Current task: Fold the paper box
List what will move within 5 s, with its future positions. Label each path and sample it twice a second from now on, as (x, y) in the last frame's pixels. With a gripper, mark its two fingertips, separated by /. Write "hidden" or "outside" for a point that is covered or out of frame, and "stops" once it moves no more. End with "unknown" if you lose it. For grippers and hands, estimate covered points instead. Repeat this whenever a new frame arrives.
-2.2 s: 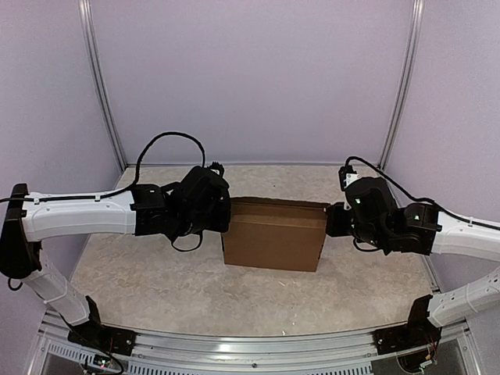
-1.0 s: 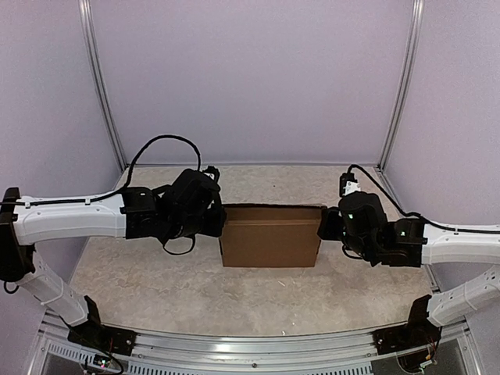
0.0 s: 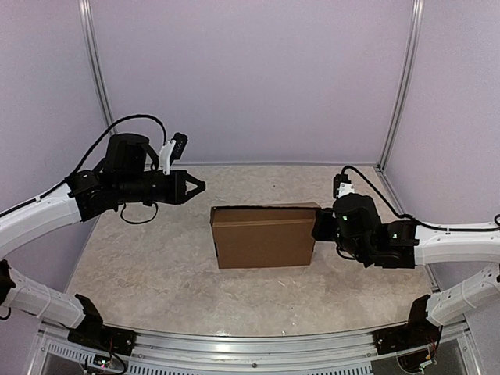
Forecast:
robot's left gripper: (204, 186)/(204, 186) (217, 213)/(217, 213) (214, 214)/(214, 214) (213, 212)/(213, 212) (212, 212)/(212, 212) (212, 210)/(212, 210) (235, 185)/(235, 185) (245, 215)/(245, 215) stops
robot's right gripper: (317, 216)/(317, 216) (315, 216)/(316, 216) (306, 219)/(319, 219) (307, 214)/(325, 210) (297, 194)/(297, 194) (297, 211)/(297, 211) (300, 194)/(300, 194) (311, 211)/(312, 211) (312, 198)/(313, 198) (307, 200)/(307, 200) (315, 201)/(315, 201)

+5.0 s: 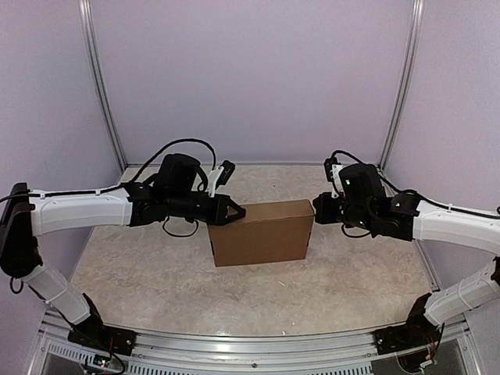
brown cardboard box: (260, 233) (255, 232) (255, 232) (256, 232) (259, 232) (261, 231) (265, 230) (261, 230) (251, 230) (239, 242) (233, 250)
robot's left gripper: (243, 214)/(243, 214) (212, 188)/(217, 188) (180, 195)/(181, 195) (202, 209)/(202, 209) (215, 218)/(215, 218) (242, 220)/(242, 220) (249, 211)/(249, 211) (228, 190)/(228, 190) (246, 211)/(246, 211) (251, 214)/(251, 214) (227, 201)/(230, 201)
robot's right gripper: (314, 202)/(314, 202) (330, 199)/(330, 199) (319, 258)/(319, 258) (298, 258)/(298, 258) (293, 230)/(293, 230) (293, 230)/(293, 230) (287, 245)/(287, 245) (281, 249)/(281, 249) (261, 243)/(262, 243) (262, 242)/(262, 242) (298, 236)/(298, 237)

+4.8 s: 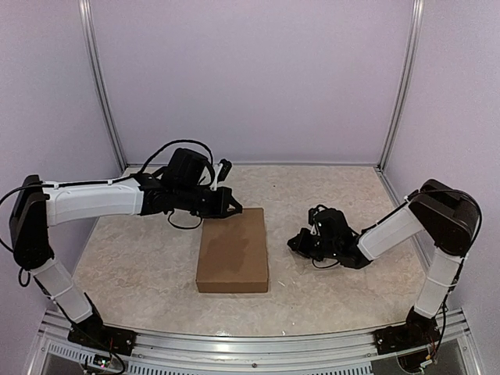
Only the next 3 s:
brown cardboard box: (233, 250) (233, 250) (235, 250) (248, 249) (255, 249) stops
robot's left gripper: (240, 209)/(241, 209) (185, 207)/(197, 206) (177, 240)/(188, 238) (208, 242)/(219, 240) (189, 220)/(211, 219) (149, 176)/(180, 176) (126, 173)/(156, 177)
robot's right gripper: (289, 242)/(289, 242) (304, 228)/(304, 228) (306, 237)/(306, 237) (314, 230)/(318, 230) (328, 213)/(358, 213) (362, 186)/(395, 192) (370, 178)/(401, 182)

